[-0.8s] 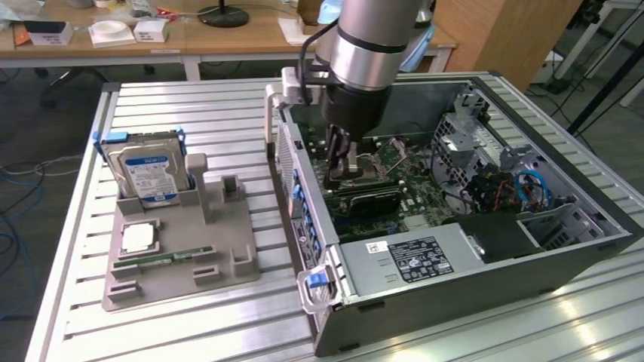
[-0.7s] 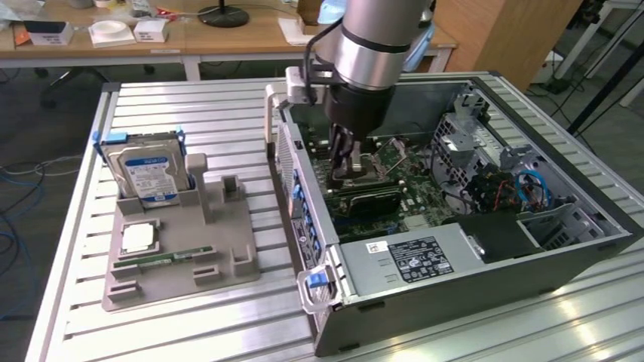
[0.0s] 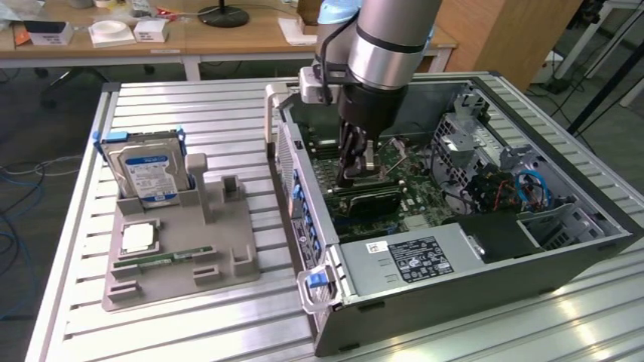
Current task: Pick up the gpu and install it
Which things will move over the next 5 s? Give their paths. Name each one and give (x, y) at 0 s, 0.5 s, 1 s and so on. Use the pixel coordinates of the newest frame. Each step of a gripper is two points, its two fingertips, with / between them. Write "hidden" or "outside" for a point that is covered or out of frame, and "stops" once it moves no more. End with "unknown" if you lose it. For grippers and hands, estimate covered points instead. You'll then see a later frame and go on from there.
gripper: (344, 186)/(344, 186) (348, 186)/(348, 186) (348, 189)/(349, 190) (353, 193)/(353, 193) (356, 193)/(356, 193) (369, 192)/(369, 192) (377, 193)/(377, 193) stops

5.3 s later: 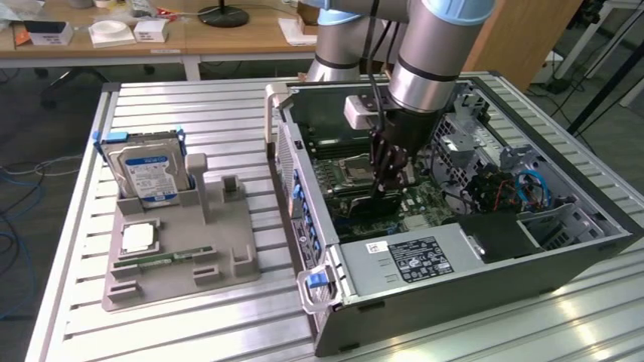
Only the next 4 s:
gripper: (376, 198)/(376, 198) (377, 194)/(377, 194) (375, 194)/(375, 194) (372, 197)/(372, 197) (371, 199)/(371, 199) (372, 194)/(372, 194) (375, 185)/(376, 185) (378, 178)/(378, 178) (378, 178)/(378, 178)

